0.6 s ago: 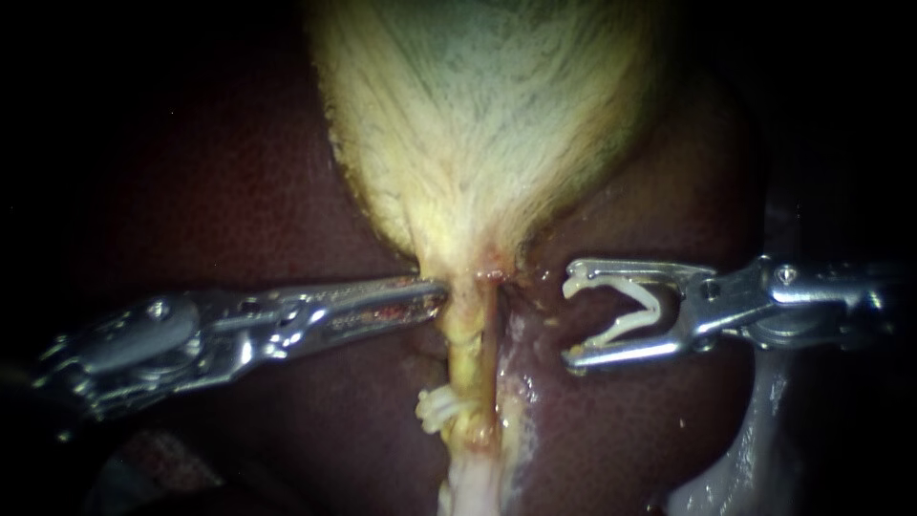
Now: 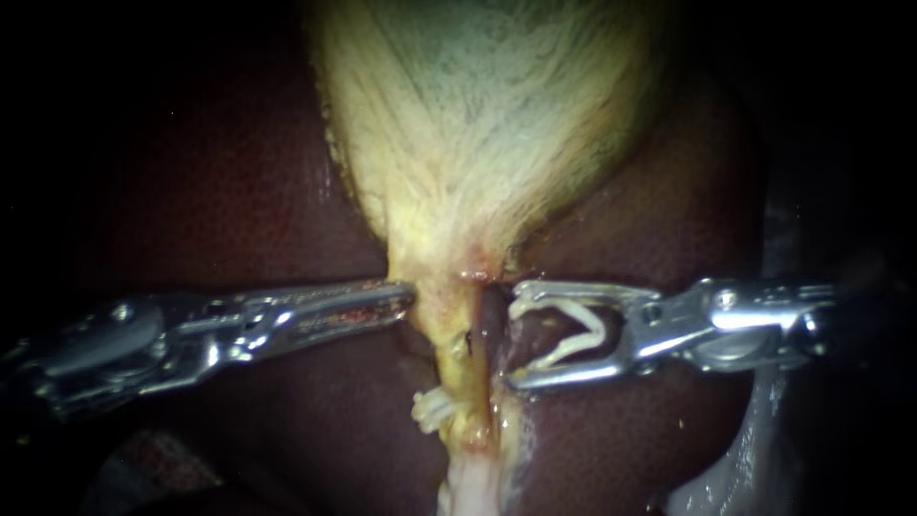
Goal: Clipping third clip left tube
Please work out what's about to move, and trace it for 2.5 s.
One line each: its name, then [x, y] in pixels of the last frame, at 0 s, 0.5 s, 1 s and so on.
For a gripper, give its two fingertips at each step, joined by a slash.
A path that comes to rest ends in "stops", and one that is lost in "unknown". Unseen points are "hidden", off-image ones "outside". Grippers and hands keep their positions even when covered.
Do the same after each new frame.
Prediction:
white surgical clip: [562, 334] [497, 349] [464, 379] [444, 398] [437, 368] [433, 361]
yellowish duct tube: [454, 350] [435, 352] [440, 350] stops
left gripper: [414, 290]/[411, 302] [397, 298]/[395, 311] [411, 296]/[408, 309] [426, 295]/[423, 308] [432, 297]/[430, 312] [434, 298]/[431, 312]
right gripper: [514, 290]/[507, 381] [463, 309]/[445, 392] [438, 338]/[418, 422] [411, 366]/[403, 441] [404, 345]/[395, 397] [398, 353]/[393, 373]

